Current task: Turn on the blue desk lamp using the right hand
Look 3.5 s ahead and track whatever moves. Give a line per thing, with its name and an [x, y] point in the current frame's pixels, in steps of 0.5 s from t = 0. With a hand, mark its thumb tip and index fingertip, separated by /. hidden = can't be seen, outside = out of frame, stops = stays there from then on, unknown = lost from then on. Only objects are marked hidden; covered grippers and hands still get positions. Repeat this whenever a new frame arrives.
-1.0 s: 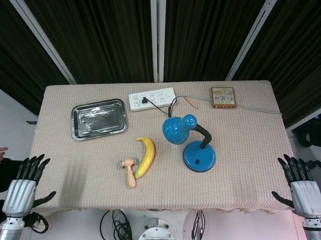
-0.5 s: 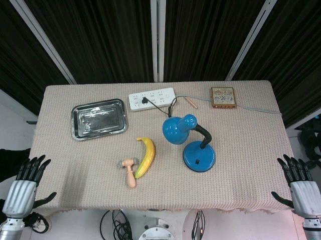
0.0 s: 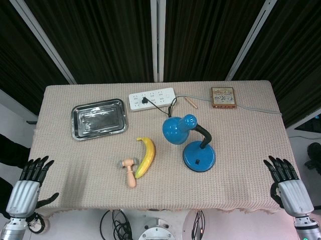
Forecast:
left robot hand: [58, 194]/[54, 161] [59, 195]/[54, 163] [57, 196]/[52, 163] [55, 196]/[50, 163] [53, 196]/[46, 163] [52, 196]/[46, 163] [54, 195]/[48, 163] [56, 195]/[51, 162]
right robot hand: [275, 184]/[264, 160] [248, 184]/[235, 165] [222, 180]/[207, 164] [213, 179]/[198, 162] [211, 177]/[197, 161] [211, 178]/[197, 162] [223, 182]/[212, 161] [251, 190]/[247, 160]

